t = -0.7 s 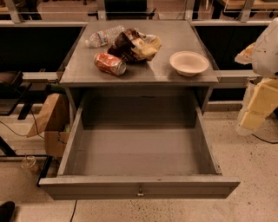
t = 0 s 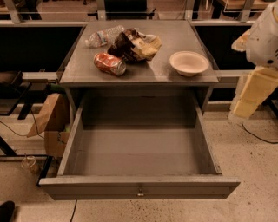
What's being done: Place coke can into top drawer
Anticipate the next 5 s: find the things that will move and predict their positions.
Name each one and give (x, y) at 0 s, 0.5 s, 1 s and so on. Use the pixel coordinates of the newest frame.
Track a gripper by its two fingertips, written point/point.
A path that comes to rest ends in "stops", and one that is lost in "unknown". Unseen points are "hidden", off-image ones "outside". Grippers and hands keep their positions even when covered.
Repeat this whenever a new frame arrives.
robot gripper with yellow fingers: (235, 120)/(233, 47) (210, 97)/(194, 27) (185, 74)/(156, 8) (180, 68)/(143, 5) (181, 68)/(143, 5) (160, 71)/(117, 16) (149, 69)/(103, 24) (142, 67)/(95, 28) (135, 66)/(90, 31) (127, 64)/(81, 35) (124, 66)/(76, 41)

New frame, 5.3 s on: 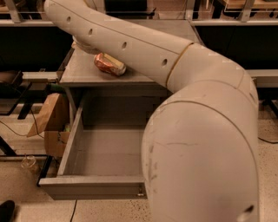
red coke can: (110, 64) (110, 64) (111, 64) (113, 65) (114, 62) (115, 63) (118, 75) (121, 87) (120, 112) (118, 139) (116, 157)
robot gripper with yellow fingers: (122, 67)/(73, 46) (123, 71)/(79, 50) (124, 73)/(85, 54) (126, 75)/(93, 58) (127, 73)/(96, 57) (129, 73)/(98, 59) (135, 84)/(99, 70) (141, 95)/(101, 81) (142, 117)/(99, 109) (140, 142)/(98, 137) (138, 158)/(97, 156)

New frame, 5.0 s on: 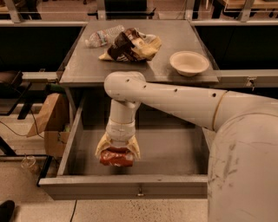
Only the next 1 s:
red coke can: (116, 157) (118, 160) (117, 163)
robot gripper with yellow fingers: (138, 158)/(97, 156) (142, 161)/(98, 157) (148, 159)/(95, 153)

